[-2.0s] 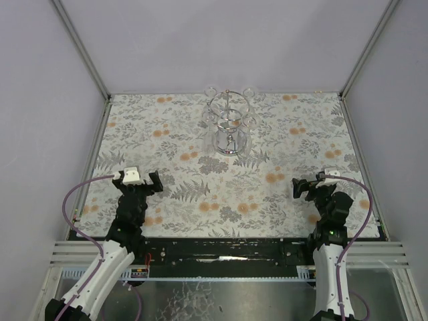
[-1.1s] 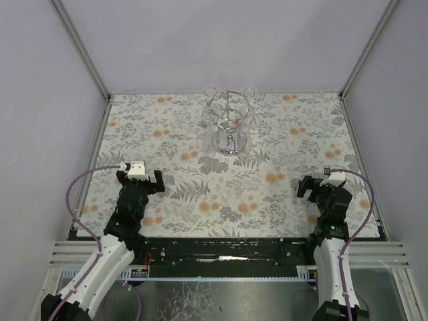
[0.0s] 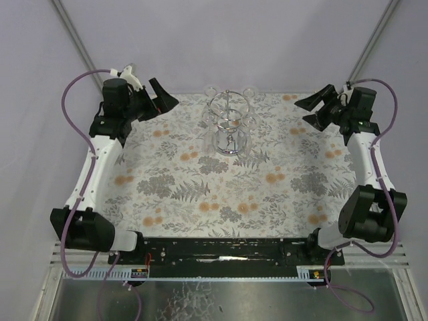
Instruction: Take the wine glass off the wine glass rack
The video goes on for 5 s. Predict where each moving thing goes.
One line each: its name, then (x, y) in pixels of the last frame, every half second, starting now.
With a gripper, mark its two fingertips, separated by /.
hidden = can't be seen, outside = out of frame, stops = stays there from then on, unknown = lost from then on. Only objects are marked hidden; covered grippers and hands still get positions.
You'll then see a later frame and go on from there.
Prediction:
clear wine glass: (245, 142) (245, 142) (245, 142) (245, 142) (245, 142) (245, 142) (246, 142) (248, 142) (250, 150) (253, 162) (255, 168)
robot's left gripper: (160, 109)/(179, 101) (176, 112)/(186, 99) (181, 117)/(189, 104) (184, 119)/(190, 106) (184, 120)/(190, 107) (184, 121)/(191, 108) (184, 122)/(191, 109) (185, 122)/(191, 109) (188, 124)/(194, 112) (221, 150)/(229, 142) (247, 154)/(255, 145)
robot's right gripper: (295, 103)/(303, 117) (264, 105)/(270, 116) (258, 113)/(262, 121) (254, 116)/(256, 122) (256, 117)/(258, 122) (257, 119)/(258, 121) (258, 121)/(258, 121) (262, 120)/(262, 120) (265, 125)/(265, 125) (268, 144)/(268, 144) (268, 149)/(268, 149)

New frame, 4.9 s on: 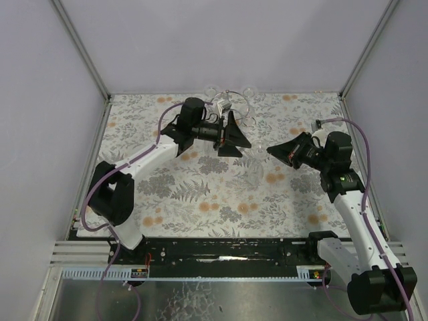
clear wine glass: (255, 168) (255, 168) (258, 165) (267, 153) (261, 153) (262, 159) (267, 164) (269, 166) (277, 166) (291, 161) (300, 156)
robot's left gripper: (244, 155)/(252, 146) (256, 153)/(259, 148) (258, 152)/(258, 152) (261, 153)/(261, 153) (250, 176)/(250, 177) (238, 195)/(238, 196) (240, 191)/(239, 192) (239, 193)/(239, 193) (245, 182)/(236, 195) (260, 134)/(264, 164) (238, 96)/(255, 111)
robot's right gripper: (268, 149)/(268, 149) (269, 149)/(269, 149) (270, 148)/(270, 148) (273, 143)/(283, 155) (278, 132)/(292, 146) (271, 142)/(287, 155) (269, 153)/(285, 166) (268, 152)/(282, 164) (272, 155)/(282, 164) (295, 144)/(309, 151) (299, 148)/(314, 152)

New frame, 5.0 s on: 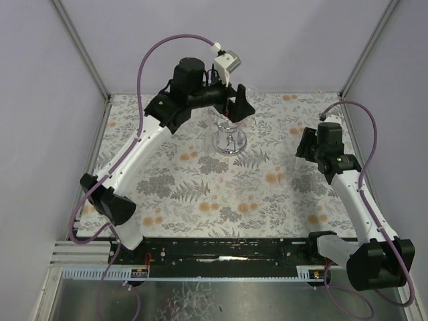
robot's left gripper: (239, 95)/(256, 111) (227, 105)/(243, 113) (226, 109)/(241, 116) (227, 110)/(242, 117) (192, 80)/(206, 76) (172, 81)/(180, 70) (176, 87)/(182, 74) (177, 88)/(183, 76) stops
robot's right gripper: (299, 148)/(314, 152) (296, 145)/(311, 145) (292, 146)/(307, 144) (290, 141)/(311, 138) (282, 75)/(303, 78) (255, 90)/(263, 97) (256, 93)/(260, 100) (257, 89)/(259, 95) (257, 88)/(258, 92) stops

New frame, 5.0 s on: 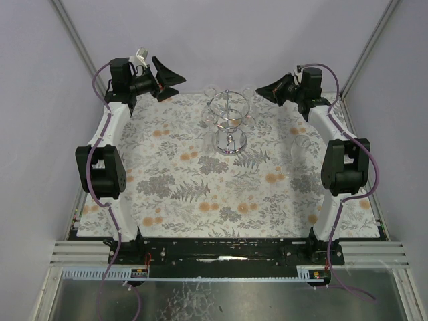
clear wine glass: (247, 110) (251, 107) (255, 104) (272, 97) (276, 92) (276, 96) (274, 104) (274, 109) (278, 112) (279, 113) (273, 99)
robot's left gripper: (177, 90)/(183, 78) (177, 90)/(184, 78) (178, 91)/(184, 79) (188, 80)/(193, 69) (221, 79)/(225, 69) (245, 90)/(249, 79) (260, 99)/(265, 89) (266, 101)/(270, 92) (272, 101)/(273, 101) (272, 103)/(272, 103) (265, 101)/(265, 101)
robot's right gripper: (257, 91)/(257, 91) (260, 86)/(260, 86) (263, 84)/(263, 84) (281, 78)/(281, 78) (287, 74)/(287, 74) (287, 80)/(287, 80) (287, 89)/(287, 89) (287, 95)/(287, 95) (285, 100)/(285, 100) (285, 103)/(285, 103) (288, 88)/(288, 97)

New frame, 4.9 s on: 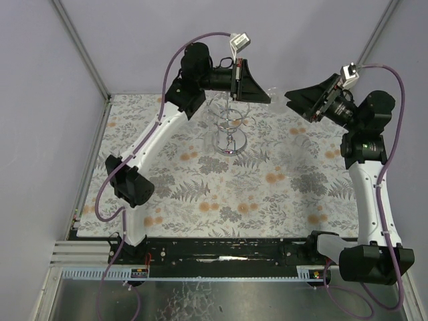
clear wine glass: (277, 101) (262, 95) (264, 110) (268, 122) (268, 126) (273, 125) (264, 128) (237, 150) (221, 168) (225, 170) (228, 171)
robot's left gripper: (270, 99)/(270, 99) (249, 119)/(250, 119) (251, 151)/(251, 152) (252, 153)/(252, 153) (253, 156)/(252, 157) (250, 146)/(249, 155) (190, 79)/(208, 91) (169, 83)/(187, 80) (173, 84)/(189, 80) stops
robot's right gripper: (287, 93)/(288, 102) (285, 85)/(286, 98) (279, 99)/(283, 113) (272, 113)/(279, 126) (266, 112)/(273, 124) (269, 111)/(277, 121) (265, 111)/(280, 114) (213, 144)/(231, 135) (211, 153)/(228, 143) (217, 153)/(236, 146) (220, 164)/(238, 158)

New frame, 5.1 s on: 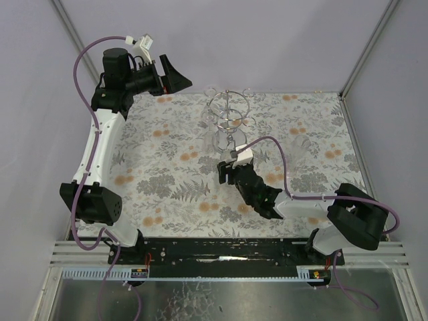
robot's left gripper: (175, 85)/(191, 82) (176, 85)/(192, 83) (177, 88)/(192, 85) (178, 96)/(193, 91) (187, 121)/(196, 108) (198, 122)/(205, 109) (200, 121)/(204, 111) (203, 121)/(205, 114) (205, 122)/(207, 118) stops
robot's right gripper: (219, 164)/(237, 159) (217, 166)/(238, 159) (223, 164)/(246, 158) (224, 169)/(246, 160) (259, 96)/(284, 100) (277, 86)/(295, 99) (276, 86)/(293, 99) (275, 89)/(292, 102) (276, 90)/(293, 104) stops

